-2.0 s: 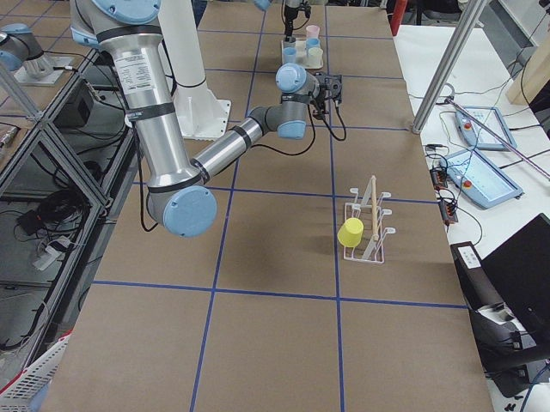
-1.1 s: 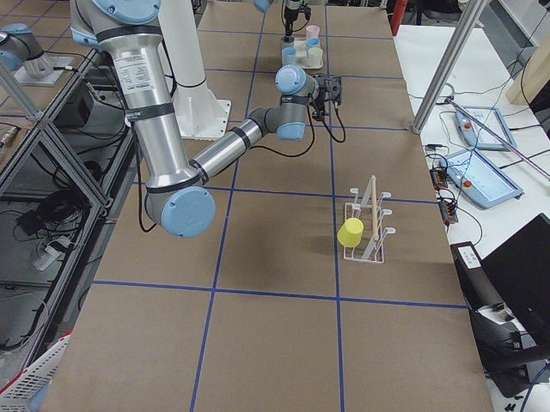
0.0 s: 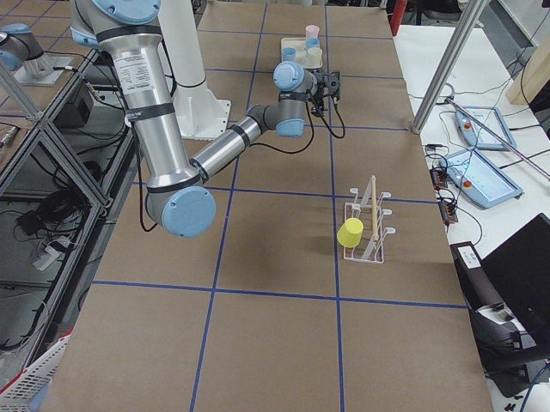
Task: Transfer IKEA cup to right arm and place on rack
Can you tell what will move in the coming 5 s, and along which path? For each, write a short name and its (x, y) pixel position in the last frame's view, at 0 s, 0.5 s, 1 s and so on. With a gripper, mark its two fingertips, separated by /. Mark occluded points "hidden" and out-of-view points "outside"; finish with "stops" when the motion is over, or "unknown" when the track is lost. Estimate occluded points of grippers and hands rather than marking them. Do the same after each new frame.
grey cup: hidden hidden hidden (330, 27) (330, 21) (326, 18) (317, 21) (314, 26) (311, 32) (310, 35) (309, 37)
robot's left gripper: outside outside (320, 10)/(320, 10) (322, 27)/(322, 27) (323, 24)/(323, 23) (320, 23)/(320, 23) (309, 29)/(309, 29) (305, 37)/(305, 36) (306, 43)/(307, 43) (307, 47)/(307, 47) (306, 49)/(307, 48)
robot's right gripper: (325, 85)/(325, 109) (325, 80)/(324, 105) (326, 78)/(324, 103) (327, 72)/(324, 97) (332, 50)/(326, 76) (327, 36)/(321, 61) (329, 39)/(321, 63) (330, 40)/(320, 63) stops

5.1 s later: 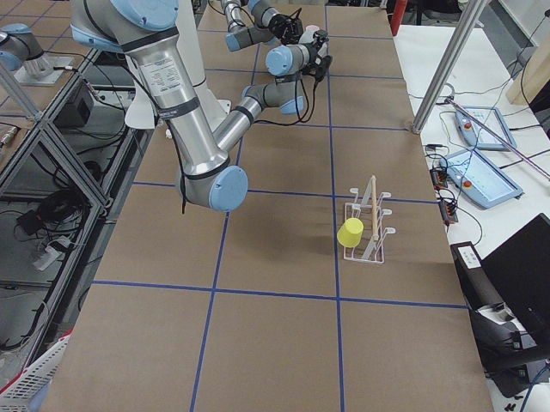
grey cup: (309, 37) (310, 39) (311, 41) (322, 50) (338, 63) (353, 75) (363, 110) (369, 158) (369, 179) (366, 186) (363, 194)
robot's left gripper: (306, 50)/(306, 49) (305, 52)/(306, 51) (306, 55)/(307, 54) (304, 57)/(310, 46) (300, 58)/(311, 37) (300, 57)/(309, 37) (300, 60)/(306, 47) (300, 57)/(306, 52) (298, 51)/(303, 51) stops
robot's right gripper: (326, 40)/(316, 62) (325, 40)/(315, 62) (324, 40)/(314, 62) (323, 43)/(315, 59) (338, 48)/(331, 65) (367, 76)/(363, 95) (387, 118)/(388, 138) (384, 159)/(385, 177) (369, 172)/(370, 187) (369, 182)/(370, 196) (369, 186)/(370, 200)

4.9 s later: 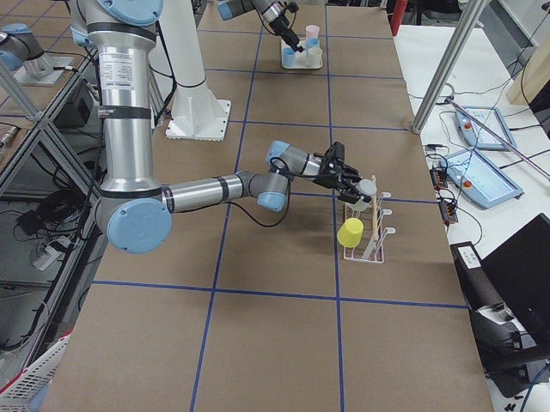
grey cup: (363, 193) (359, 199) (355, 205) (351, 211) stops
robot's left gripper: (297, 50)/(302, 51) (297, 50)/(302, 51) (297, 51)/(302, 51) (297, 50)/(302, 51) (297, 49)/(302, 50) (300, 33)/(304, 39) (286, 25)/(289, 34) (286, 35)/(290, 44) (283, 41)/(288, 49) (283, 44)/(286, 53) (282, 50)/(285, 56)
robot's right gripper: (369, 186)/(370, 199) (368, 187)/(369, 201) (366, 195)/(367, 209) (363, 196)/(365, 211) (362, 185)/(365, 203) (356, 155)/(361, 176) (342, 120)/(343, 145) (331, 94)/(328, 119) (327, 91)/(324, 116) stops

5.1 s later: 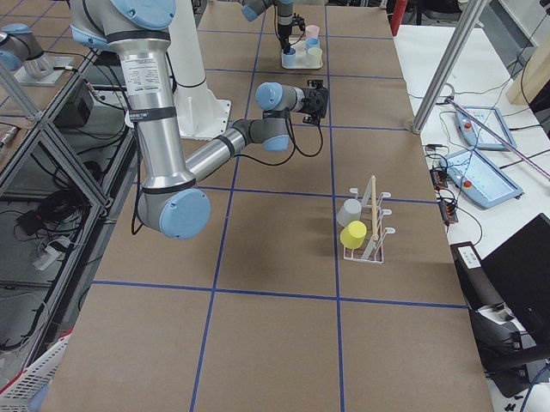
light blue cup: (289, 57) (289, 49) (293, 38) (307, 43) (315, 46) (309, 46) (302, 46) (298, 46) (299, 49) (299, 52) (299, 56)
robot's left gripper: (283, 50)/(285, 56) (282, 48)/(282, 49) (289, 34)/(289, 35) (308, 36)/(309, 36) (312, 49)/(313, 49) (305, 49)/(305, 48) (295, 56)/(295, 55) (296, 56)/(296, 55) (298, 60)/(298, 59) (299, 64)/(299, 64) (298, 69)/(298, 68)
robot's right gripper: (326, 91)/(323, 116) (326, 90)/(323, 115) (325, 87)/(322, 111) (322, 74)/(318, 98) (320, 68)/(315, 92) (317, 60)/(310, 84) (316, 55)/(308, 78) stops

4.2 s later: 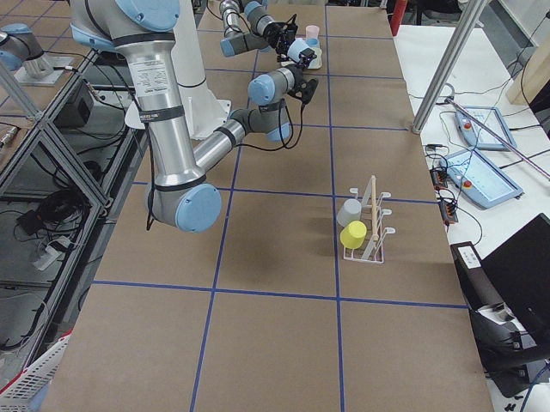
light blue cup: (299, 51) (299, 54) (299, 57) (298, 61) (298, 63) (299, 66) (303, 68) (327, 82) (355, 100) (359, 124) (363, 147)
robot's left gripper: (298, 61)/(299, 61) (298, 67)/(298, 66) (298, 70)/(298, 69) (297, 71)/(298, 70) (296, 72)/(297, 71) (294, 77)/(299, 66) (291, 80)/(299, 60) (291, 80)/(299, 60) (295, 84)/(298, 69) (303, 79)/(304, 75) (308, 58)/(310, 61)
robot's right gripper: (314, 56)/(305, 78) (315, 56)/(305, 78) (314, 56)/(305, 79) (314, 56)/(305, 79) (314, 57)/(305, 79) (311, 61)/(304, 77) (314, 62)/(308, 78) (336, 73)/(330, 90) (361, 88)/(358, 107) (380, 116)/(380, 136) (376, 142)/(377, 159)

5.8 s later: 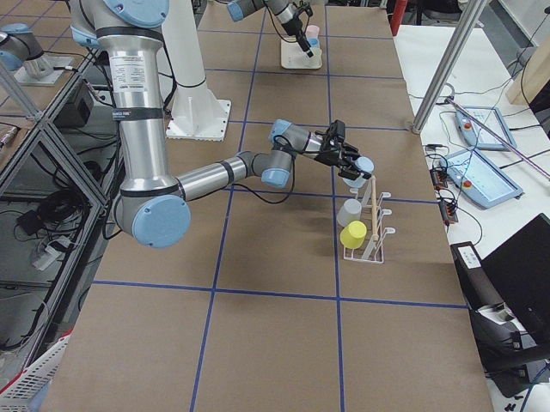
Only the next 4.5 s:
light blue cup: (359, 172) (359, 177) (357, 183) (353, 189) (350, 195) stops
robot's left gripper: (309, 47)/(312, 55) (309, 47)/(312, 55) (309, 47)/(311, 55) (309, 47)/(311, 56) (308, 46)/(310, 54) (309, 29)/(310, 39) (307, 9)/(306, 20) outside/(311, 9) (317, 6)/(316, 15) (316, 15)/(316, 23)
robot's right gripper: (368, 163)/(370, 176) (369, 169)/(370, 182) (368, 176)/(369, 188) (364, 179)/(365, 192) (363, 167)/(366, 184) (358, 134)/(362, 154) (345, 95)/(344, 121) (333, 67)/(328, 92) (327, 63)/(321, 88) (327, 63)/(321, 88)

